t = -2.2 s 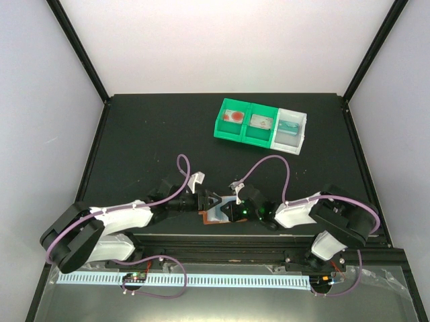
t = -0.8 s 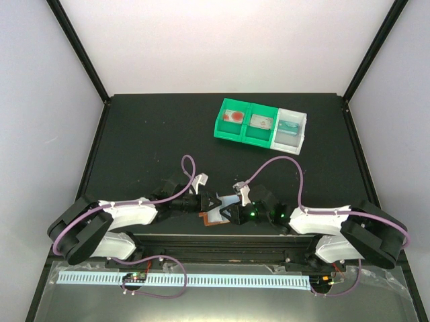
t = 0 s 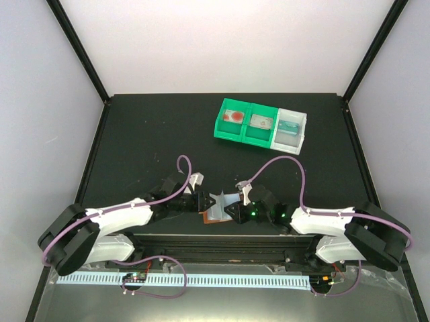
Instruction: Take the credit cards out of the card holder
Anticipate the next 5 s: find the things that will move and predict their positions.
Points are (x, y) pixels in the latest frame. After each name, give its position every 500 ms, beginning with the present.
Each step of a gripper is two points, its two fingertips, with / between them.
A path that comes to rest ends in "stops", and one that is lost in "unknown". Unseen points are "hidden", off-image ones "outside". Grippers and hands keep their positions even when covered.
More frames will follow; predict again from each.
teal VIP card: hidden (229, 207) (229, 207) (229, 207) (229, 207) (228, 207) (228, 207) (225, 207) (217, 206) (209, 199) (204, 190)
robot's left gripper: (209, 202)/(215, 202) (203, 200)/(209, 200) (211, 200)/(219, 200) (215, 205)/(223, 204) (216, 207)/(222, 206) (222, 207)/(224, 206) (223, 206)/(223, 206) (219, 206)/(219, 206) (210, 205)/(211, 205) (204, 194)/(204, 194) (199, 193)/(199, 193)
robot's right gripper: (225, 209)/(228, 208) (235, 203)/(239, 202) (233, 202)/(235, 201) (233, 205)/(235, 205) (232, 205)/(234, 205) (232, 205)/(234, 205) (232, 205)/(234, 205) (233, 206)/(234, 205) (233, 206)/(236, 205) (225, 200)/(231, 198) (216, 197)/(221, 197)

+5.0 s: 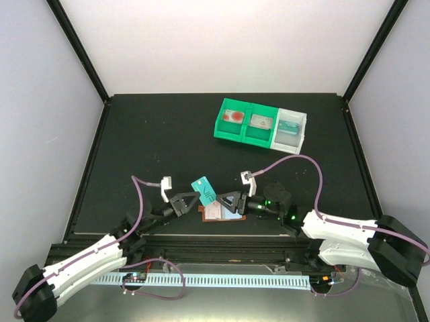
teal VIP card: (204, 191) (205, 190) (214, 204) (219, 214) (219, 217) (219, 220) (220, 206) (219, 197) (225, 186) (249, 156) (282, 138)
robot's left gripper: (199, 193)/(199, 193) (199, 192)/(200, 192) (199, 195)/(201, 198) (207, 205)/(209, 213) (209, 215)/(210, 222) (211, 214)/(212, 215) (209, 198)/(209, 198) (208, 192)/(208, 192) (200, 190)/(206, 192) (190, 186)/(205, 192) (183, 187)/(202, 194)
robot's right gripper: (217, 197)/(222, 197) (212, 195)/(213, 195) (226, 211)/(226, 211) (229, 227)/(229, 227) (227, 231)/(227, 231) (227, 228)/(228, 221) (228, 210)/(229, 207) (228, 205)/(228, 205) (231, 197)/(231, 197) (256, 160)/(256, 160) (292, 138)/(292, 138)

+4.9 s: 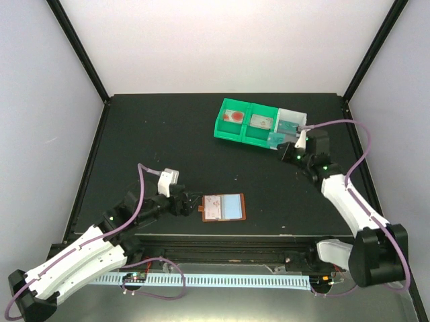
teal VIP card: (277, 140) (293, 131) (292, 122) (289, 124) (288, 124) (289, 124) stops
robot's left gripper: (184, 187)/(202, 194) (186, 186)/(204, 194) (186, 187)/(205, 194) (186, 188)/(205, 195) (187, 189)/(207, 195) (188, 189)/(207, 196) (192, 193)/(210, 199) (195, 199)/(211, 202) (200, 199)/(213, 202) (203, 204)/(212, 205) (206, 203)/(210, 203)
robot's right gripper: (278, 146)/(278, 146) (297, 136)/(297, 136) (295, 124)/(295, 124) (289, 126)/(289, 126) (288, 125)/(289, 125) (290, 121)/(292, 123) (292, 118)/(299, 122) (287, 123)/(294, 128) (267, 153)/(274, 156) (241, 185)/(247, 186) (225, 196)/(230, 196)

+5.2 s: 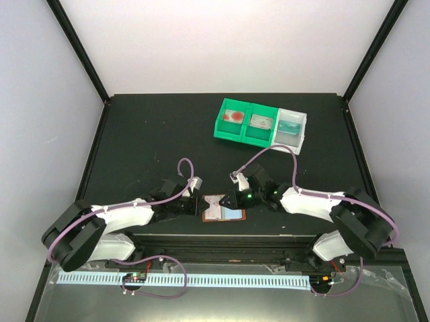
white floral card: (213, 208) (213, 208) (213, 208) (213, 208) (214, 208) (220, 207) (225, 207) (229, 209) (229, 209) (230, 208) (233, 208)
robot's left gripper: (206, 205)/(209, 205) (206, 207)/(209, 208) (206, 209)/(207, 210) (206, 210)/(206, 210) (207, 210)/(207, 210) (207, 210)/(207, 210) (204, 211)/(206, 211) (206, 202)/(213, 201) (214, 203)/(215, 203) (222, 206)/(222, 206) (226, 206)/(226, 206)
robot's right gripper: (219, 203)/(224, 203) (218, 209)/(222, 209) (218, 211)/(222, 211) (220, 211)/(220, 211) (223, 212)/(223, 212) (229, 211)/(229, 211) (232, 209)/(232, 209) (237, 204)/(237, 204) (231, 205)/(236, 204) (234, 206)/(239, 205) (235, 204)/(237, 204)

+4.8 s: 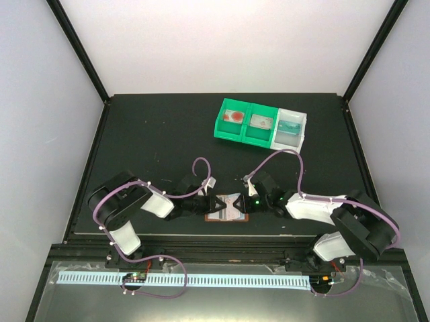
white floral card: (232, 208) (234, 207) (238, 209) (239, 209) (240, 207) (245, 205) (244, 203) (240, 199) (240, 194) (232, 201) (221, 220)
robot's left gripper: (225, 206)/(226, 206) (227, 206)/(227, 206) (227, 206)/(227, 206) (227, 206)/(227, 206) (227, 206)/(227, 206) (227, 206)/(227, 206) (226, 208)/(230, 207) (234, 203)/(239, 201) (238, 201)/(238, 201) (228, 206)/(228, 206) (216, 224)/(216, 224)
robot's right gripper: (234, 204)/(238, 204) (237, 204)/(240, 204) (241, 201)/(245, 200) (239, 204)/(244, 204) (244, 203)/(244, 203) (249, 200)/(249, 200) (249, 199)/(249, 199) (246, 193)/(246, 193) (248, 194)/(248, 194) (251, 192)/(255, 189) (244, 201)/(247, 197)

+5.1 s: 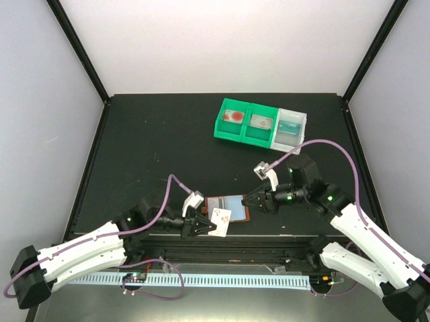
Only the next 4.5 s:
white floral card: (220, 222) (219, 229) (220, 232) (220, 229) (220, 221) (231, 185) (253, 146) (264, 122) (260, 122) (260, 121)
robot's left gripper: (216, 226)/(216, 226) (215, 234)/(215, 234) (215, 235)/(215, 235) (215, 235)/(215, 235) (211, 214)/(216, 228) (194, 194)/(210, 205) (195, 200)/(213, 209) (194, 201)/(212, 210) (190, 202)/(209, 211) (190, 202)/(208, 212)
robot's right gripper: (243, 202)/(245, 198) (232, 210)/(234, 206) (226, 219)/(228, 215) (227, 220)/(227, 220) (228, 214)/(228, 214) (240, 178)/(240, 178) (264, 141)/(264, 141) (272, 119)/(272, 119) (267, 118)/(267, 118) (264, 114)/(264, 114)

